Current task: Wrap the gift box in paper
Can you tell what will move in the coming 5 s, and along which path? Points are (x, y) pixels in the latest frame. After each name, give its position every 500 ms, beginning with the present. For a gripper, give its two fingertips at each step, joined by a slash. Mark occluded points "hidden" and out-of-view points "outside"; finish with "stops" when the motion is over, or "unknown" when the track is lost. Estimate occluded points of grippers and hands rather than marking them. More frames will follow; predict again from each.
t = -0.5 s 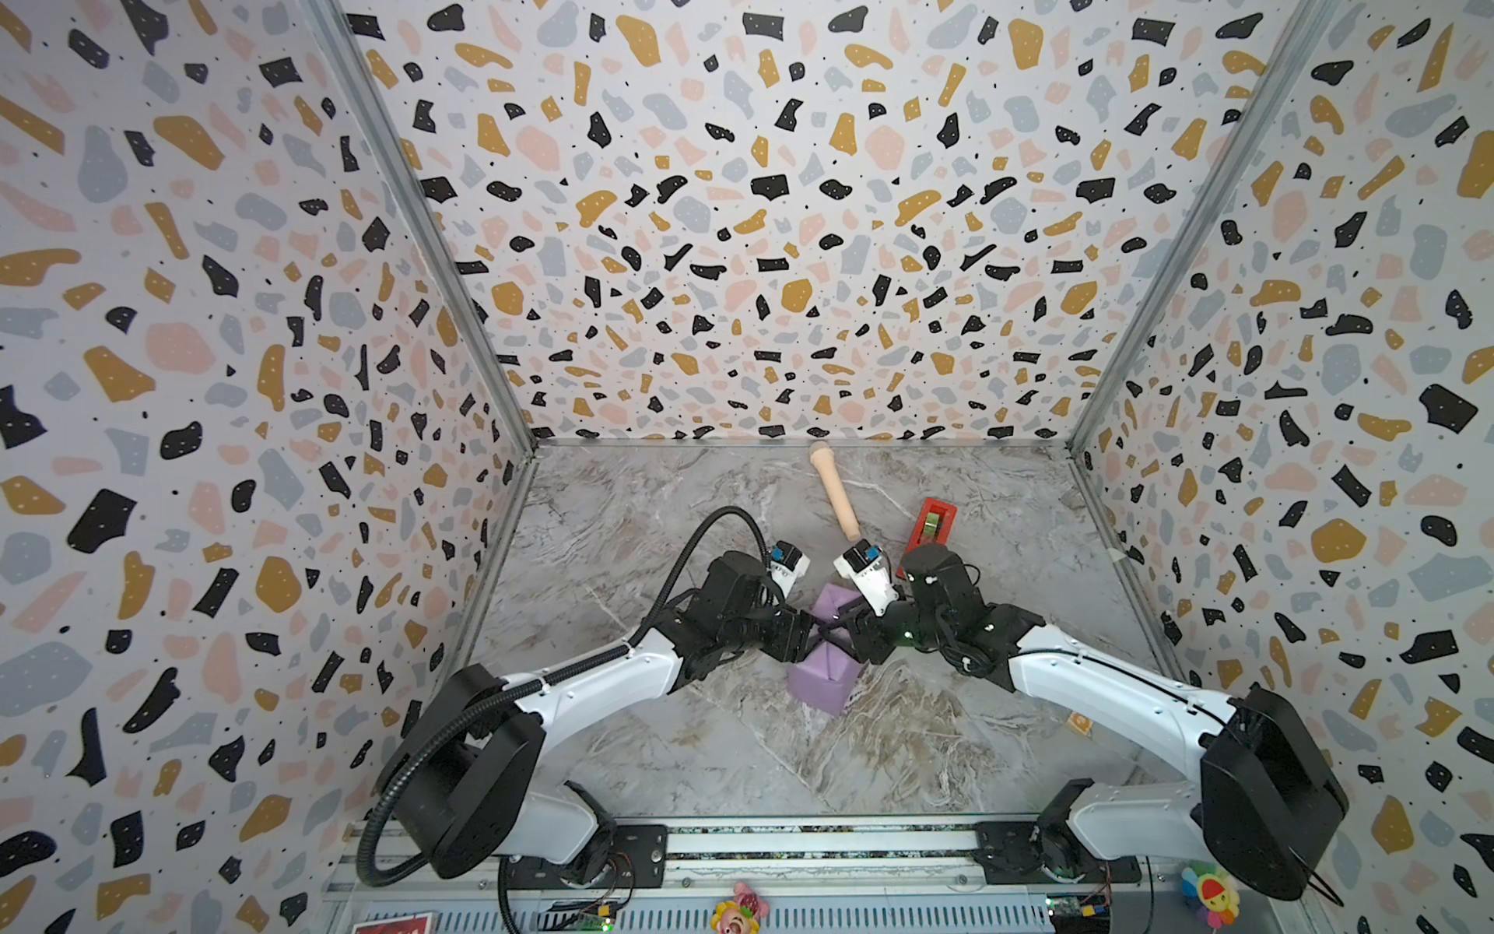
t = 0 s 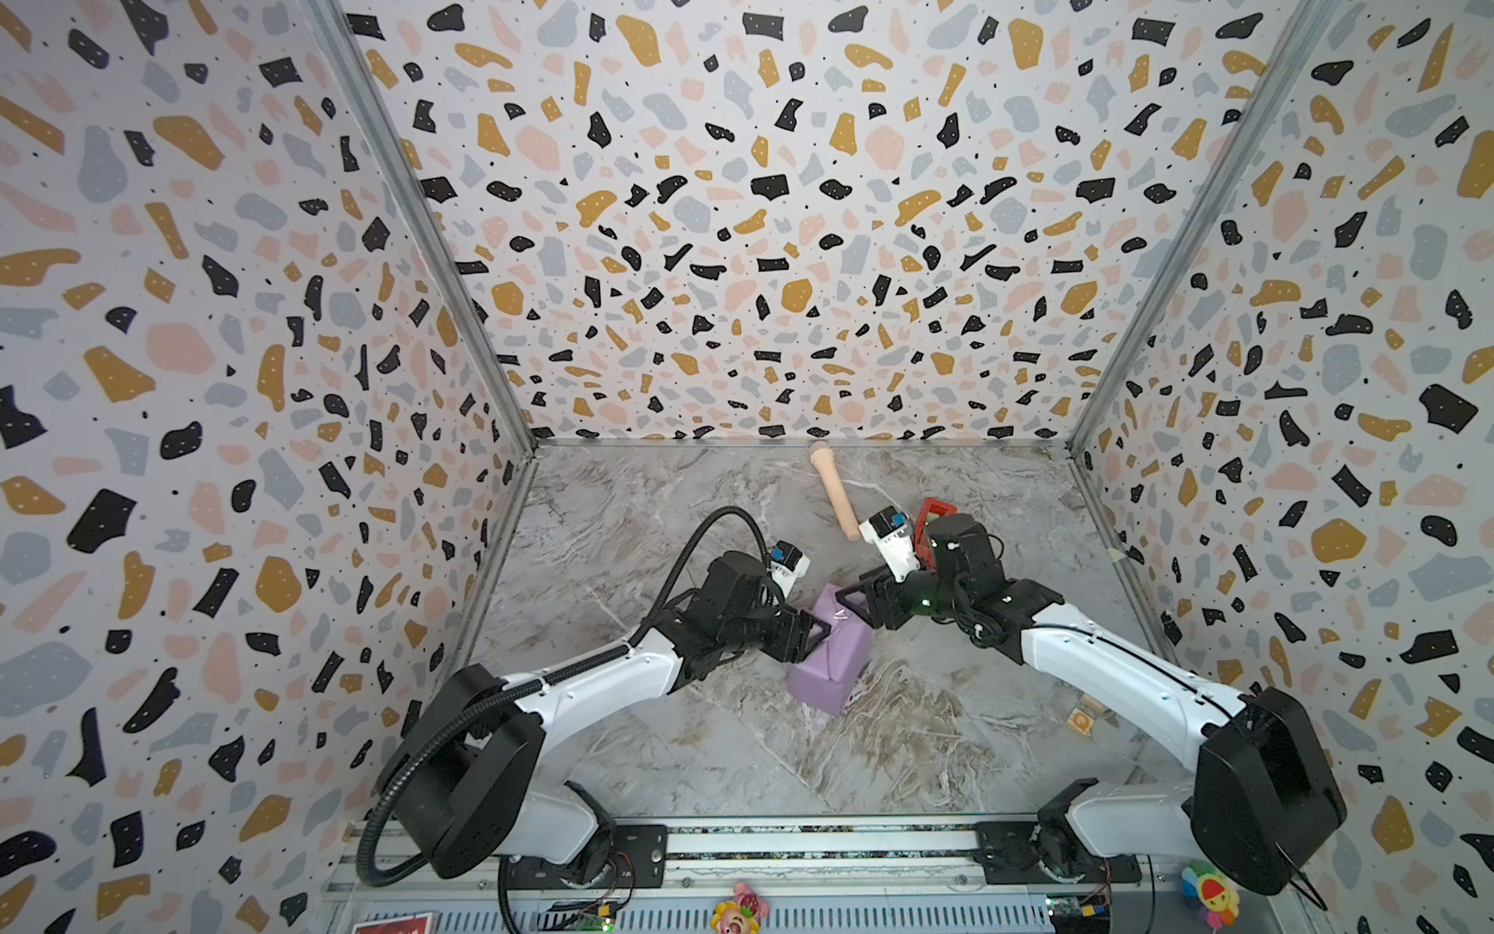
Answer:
purple wrapped gift box: (829, 649) (829, 649) (829, 649) (829, 649) (829, 649) (829, 649) (829, 649) (829, 649) (824, 647) (780, 628) (756, 623)
robot's left gripper: (798, 615)/(828, 630) (799, 615)/(828, 630) (799, 615)/(828, 631) (799, 615)/(828, 631) (799, 615)/(828, 631) (799, 615)/(828, 631) (798, 615)/(828, 631) (796, 594)/(834, 611) (744, 564)/(785, 575) (700, 589)/(741, 591) (704, 633)/(740, 622)
robot's right gripper: (835, 597)/(856, 582) (839, 610)/(843, 608) (832, 617)/(834, 616) (835, 607)/(837, 607) (838, 596)/(841, 595) (824, 607)/(826, 606) (835, 598)/(837, 598) (874, 612)/(881, 609) (841, 657)/(847, 654) (814, 614)/(826, 610) (785, 581)/(807, 578)

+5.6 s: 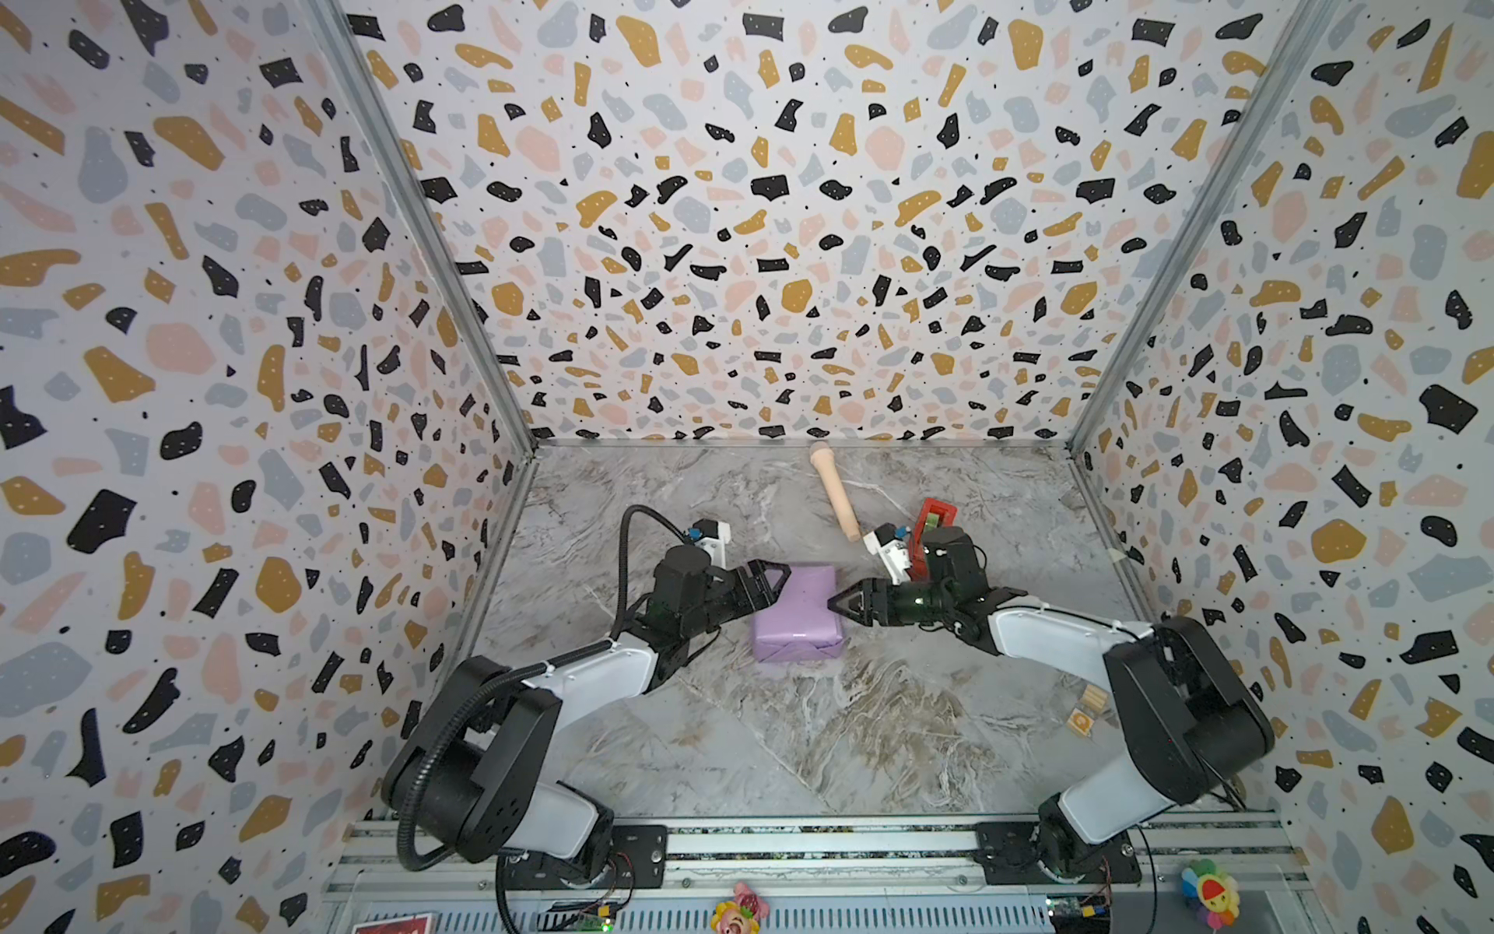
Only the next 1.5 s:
robot's left gripper: (755, 579)/(786, 568) (594, 565)/(654, 546) (569, 586)/(629, 575) (583, 577)/(643, 571)
robot's right gripper: (832, 600)/(851, 601) (963, 568)/(1023, 573) (982, 568)/(1041, 573) (983, 570)/(1042, 573)

